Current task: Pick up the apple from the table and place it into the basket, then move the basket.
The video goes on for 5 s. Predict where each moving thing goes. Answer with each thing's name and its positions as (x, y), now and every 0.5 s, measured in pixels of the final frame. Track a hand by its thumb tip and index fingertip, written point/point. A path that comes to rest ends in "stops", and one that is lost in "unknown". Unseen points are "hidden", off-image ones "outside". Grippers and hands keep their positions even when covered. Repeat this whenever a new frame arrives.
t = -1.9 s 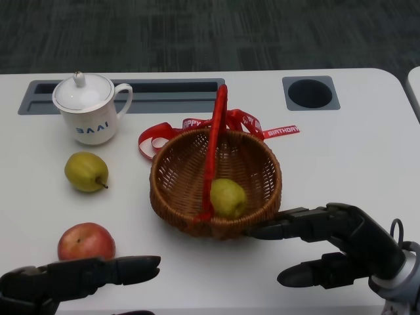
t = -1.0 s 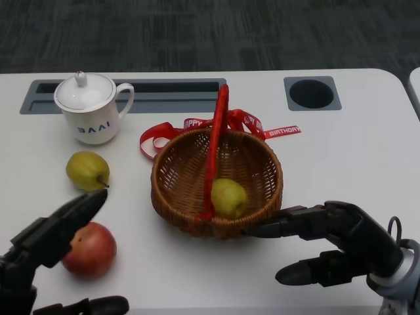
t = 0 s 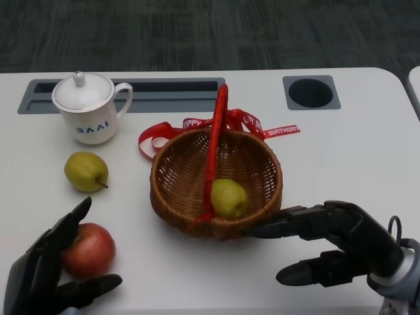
red apple: (87, 249) (94, 234) (100, 219) (113, 185) (136, 128) (177, 144) (192, 176) (190, 181) (187, 187) (187, 187) (190, 187)
left robot hand: (121, 279)/(91, 198) (129, 264)/(95, 182) (137, 249)/(99, 167) (151, 218)/(112, 130) (171, 167)/(141, 71) (200, 176)/(185, 90) (203, 188)/(198, 103) (199, 180)/(183, 73) (157, 201)/(148, 110) (134, 222)/(132, 140) (135, 227)/(135, 149)
right robot hand: (276, 278)/(246, 232) (276, 279)/(246, 234) (275, 280)/(245, 236) (275, 281)/(245, 237) (275, 282)/(244, 239) (276, 287)/(246, 244) (279, 279)/(250, 236) (293, 236)/(267, 193) (285, 214)/(251, 175) (278, 223)/(227, 193) (292, 226)/(244, 207)

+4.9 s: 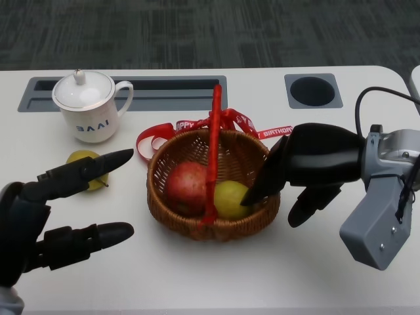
red apple: (190, 188) (194, 184) (167, 192) (171, 174) (246, 117) (301, 103) (321, 96) (317, 94) (314, 93) stops
wicker basket with red handle: (213, 177) (218, 175) (193, 187) (198, 167) (268, 121) (318, 106) (337, 99) (334, 97) (332, 95) stops
yellow-green pear: (232, 201) (236, 199) (211, 208) (211, 190) (270, 142) (312, 129) (329, 123) stops
left robot hand: (133, 229)/(133, 151) (142, 221)/(140, 143) (146, 217)/(140, 138) (147, 217)/(139, 140) (146, 245)/(136, 167) (146, 277)/(136, 196) (147, 280)/(139, 200) (150, 265)/(143, 187) (153, 249)/(147, 174) (147, 239)/(144, 165) (138, 236)/(136, 162)
right robot hand: (291, 225)/(241, 204) (298, 232)/(252, 217) (262, 243)/(223, 230) (253, 224)/(221, 207) (289, 182)/(270, 159) (325, 158)/(309, 138) (339, 142)/(325, 115) (336, 132)/(324, 90) (334, 121)/(324, 65) (333, 138)/(316, 73) (322, 182)/(294, 114)

